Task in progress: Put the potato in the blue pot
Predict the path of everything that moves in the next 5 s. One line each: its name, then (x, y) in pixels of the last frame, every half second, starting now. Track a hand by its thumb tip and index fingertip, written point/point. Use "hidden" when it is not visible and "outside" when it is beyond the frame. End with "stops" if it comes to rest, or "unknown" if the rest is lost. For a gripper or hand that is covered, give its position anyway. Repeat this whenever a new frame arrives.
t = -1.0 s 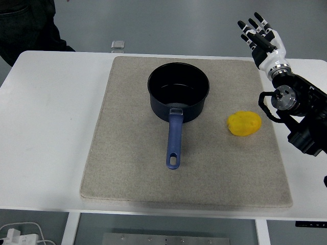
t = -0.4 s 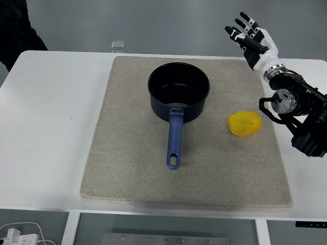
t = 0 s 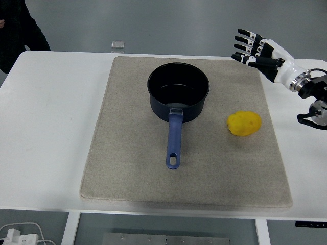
yellow potato: (244, 124) (244, 124) (244, 124) (244, 124) (244, 124) (245, 122) (250, 119) (245, 119) stops
black and white robot hand: (232, 56)/(239, 31) (254, 90)/(253, 59) (245, 115)/(242, 78) (240, 126)/(237, 88) (234, 132)/(231, 96) (235, 132)/(232, 108) (238, 127)/(236, 108) (243, 96)/(238, 86) (246, 94)/(237, 81) (237, 109)/(235, 80) (239, 127)/(238, 89)

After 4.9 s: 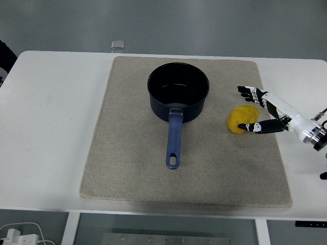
yellow potato: (243, 119) (243, 119) (242, 122) (241, 117) (235, 92) (211, 71) (180, 74) (168, 80) (166, 84) (174, 86) (178, 87)
black and white robot hand: (238, 126)/(238, 87) (242, 130)/(240, 93) (241, 130)/(238, 104) (239, 124)/(237, 104) (234, 100)/(232, 78) (211, 78)/(208, 56) (179, 80)/(176, 60) (166, 86)/(163, 67) (164, 89)/(162, 70) (167, 89)/(163, 54) (190, 60)/(196, 25)

